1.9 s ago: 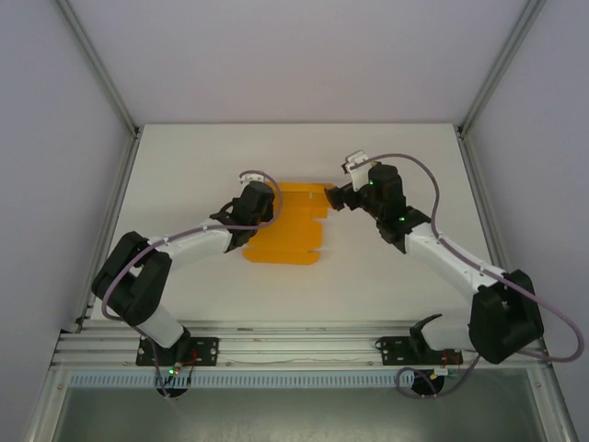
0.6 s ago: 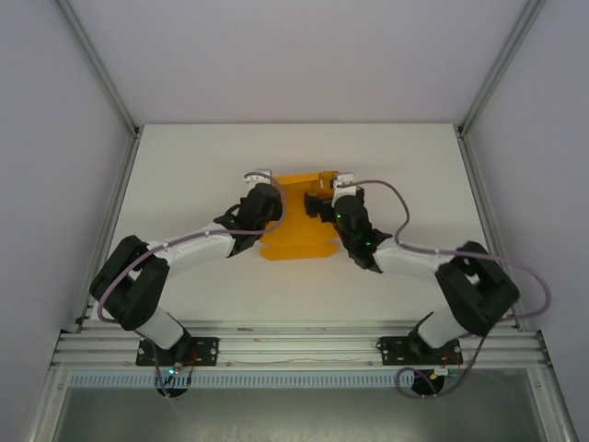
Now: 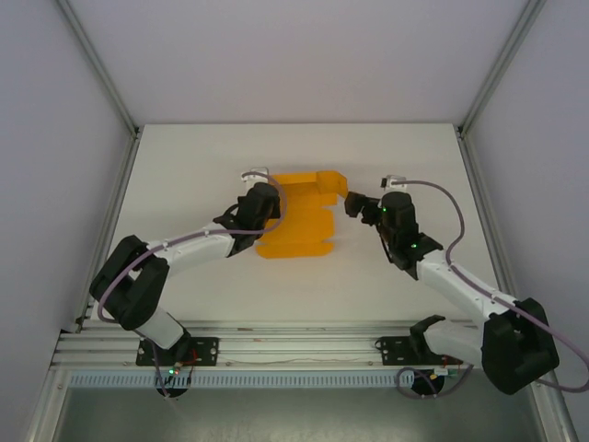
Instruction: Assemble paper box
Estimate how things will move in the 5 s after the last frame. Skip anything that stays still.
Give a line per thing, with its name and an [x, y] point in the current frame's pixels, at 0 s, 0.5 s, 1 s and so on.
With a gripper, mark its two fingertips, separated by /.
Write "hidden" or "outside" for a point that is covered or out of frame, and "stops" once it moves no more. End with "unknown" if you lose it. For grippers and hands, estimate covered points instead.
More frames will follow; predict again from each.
robot's left gripper: [267, 190]/[269, 190] [266, 191]/[268, 191] [265, 189]/[267, 189] [267, 192]/[269, 192] [269, 191]/[271, 191] [268, 192]/[270, 192] [268, 188]/[269, 188] [275, 193]/[277, 194] stops
robot's right gripper: [347, 197]/[379, 194] [341, 209]/[371, 205] [333, 203]/[362, 197] [328, 203]/[356, 196] [328, 202]/[357, 191] [311, 201]/[335, 197] [323, 200]/[349, 194] [367, 191]/[387, 189] [336, 209]/[343, 202] [319, 215]/[325, 207] [323, 201]/[331, 192]

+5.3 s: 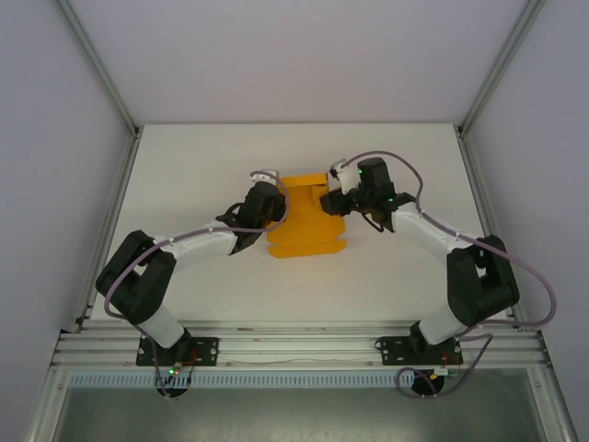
orange paper box: [306, 212] [310, 208] [313, 203] [312, 208] [311, 211] [301, 228] [291, 246] [292, 247] [295, 243] stops
robot's left gripper: [279, 194]/[281, 194] [280, 195]/[282, 195] [285, 190]/[287, 190] [282, 192]/[284, 192] [281, 192]/[283, 193] [283, 195]/[285, 197] [282, 229]/[283, 231] [284, 220]/[284, 222] [285, 195]/[298, 224] [228, 155]/[264, 166] [198, 208]/[233, 205]
robot's right gripper: [317, 200]/[325, 192] [322, 183]/[323, 182] [329, 175]/[330, 175] [322, 190]/[336, 185] [331, 188]/[364, 178] [371, 192]/[407, 194] [373, 206]/[409, 206] [372, 209]/[407, 208] [367, 210]/[403, 208] [324, 220]/[345, 200] [290, 225]/[291, 208]

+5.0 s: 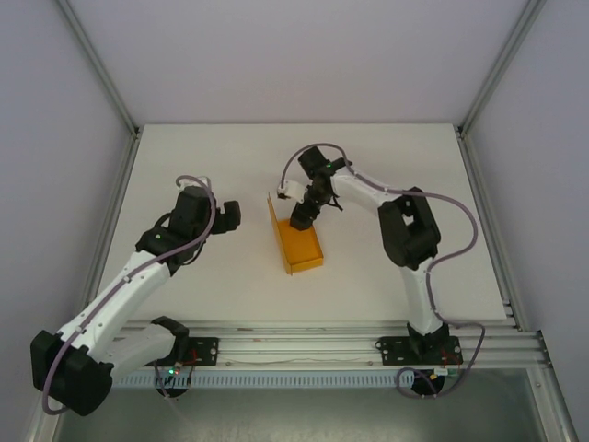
orange paper box: [296, 241] [292, 224] [294, 214] [298, 215] [298, 215] [299, 214] [299, 210] [298, 198] [304, 195] [304, 199] [301, 207]
robot's left gripper: [198, 208]/[233, 206] [196, 205]/[231, 200] [202, 196]/[236, 192] [229, 190]/[261, 196] [258, 172]/[281, 190] [275, 185]/[278, 188] [276, 184]/[277, 185] [275, 176]/[276, 176] [281, 176]/[282, 176] [285, 180]/[286, 180] [285, 195]/[296, 196]
robot's right gripper: [290, 225]/[292, 207] [298, 222]/[300, 219] [312, 231]/[317, 230] [310, 212]/[341, 200] [317, 193]/[334, 170] [326, 198]/[329, 191] [325, 193]/[326, 193] [315, 184]/[315, 183] [317, 181]/[318, 181] [320, 187]/[320, 187] [322, 201]/[323, 201]

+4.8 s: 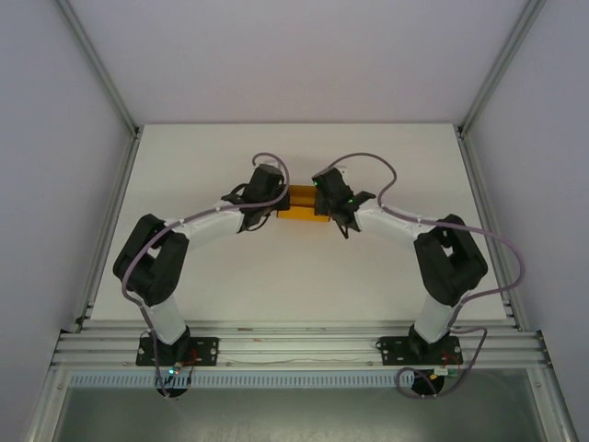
orange paper box: [304, 203] [296, 214] [294, 217] [291, 221] [290, 223] [292, 227] [294, 229] [293, 233] [293, 235] [291, 233] [289, 232]
robot's left gripper: [285, 191]/[288, 191] [274, 195]/[304, 198] [250, 186]/[283, 183] [260, 201]/[280, 194] [268, 210]/[280, 205] [269, 214]/[280, 212] [270, 215]/[281, 214] [259, 210]/[276, 209] [263, 226]/[274, 224] [268, 222]/[268, 222] [265, 223]/[265, 222]
robot's right gripper: [321, 199]/[322, 199] [315, 206]/[316, 206] [312, 209]/[313, 208] [310, 211]/[312, 210] [304, 223]/[314, 217] [311, 248]/[331, 235] [304, 215]/[331, 205] [300, 229]/[322, 222] [299, 230]/[320, 224] [309, 218]/[329, 219] [301, 228]/[316, 233]

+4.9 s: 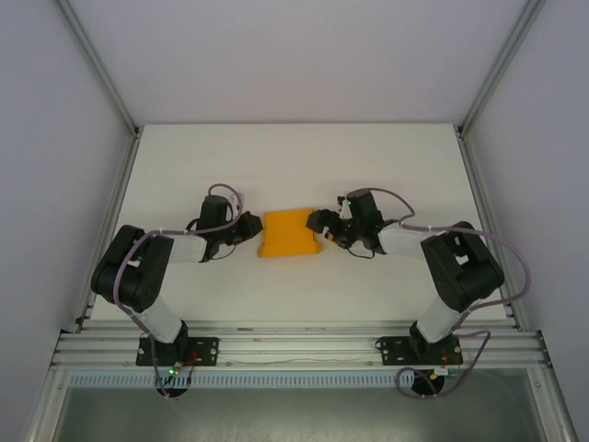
orange paper box: [289, 232] [287, 229] [294, 220] [301, 211] [306, 205] [309, 207] [306, 231] [303, 242] stops
robot's left gripper: [265, 222]/[265, 222] [263, 221]/[265, 220] [267, 188]/[290, 207] [282, 197]/[294, 232] [285, 194]/[294, 223] [290, 197]/[295, 213] [287, 226]/[289, 241] [287, 236]/[288, 249] stops
robot's right gripper: [303, 227]/[320, 232] [296, 224]/[302, 228] [305, 209]/[311, 213] [318, 201]/[323, 211] [320, 200]/[324, 212] [317, 189]/[326, 218] [354, 186]/[381, 185] [332, 225]/[345, 208] [323, 226]/[328, 219] [327, 230]/[336, 218] [327, 233]/[330, 229]

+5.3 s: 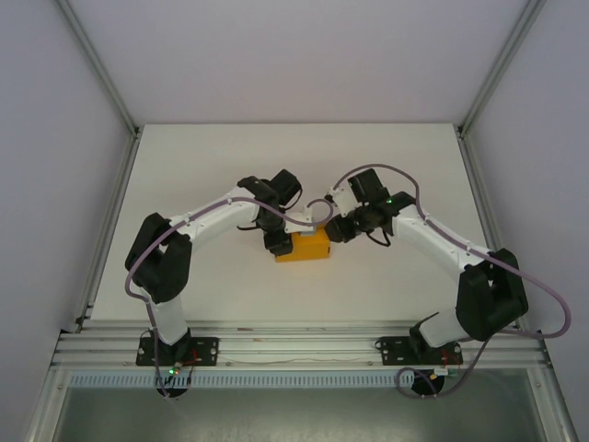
robot's left gripper: [287, 237]/[289, 250] [287, 237]/[289, 249] [287, 235]/[289, 247] [286, 234]/[289, 248] [285, 210]/[300, 239] [253, 220]/[274, 232] [261, 232]/[272, 237] [269, 234]/[270, 234] [269, 236]/[270, 236] [269, 240]/[270, 240] [271, 243]/[272, 243]
robot's right gripper: [323, 233]/[327, 227] [324, 225]/[325, 225] [321, 223]/[322, 223] [320, 223]/[320, 223] [314, 225]/[315, 225] [323, 231]/[323, 231] [320, 232]/[320, 232] [320, 233]/[320, 233] [318, 236]/[318, 236] stops

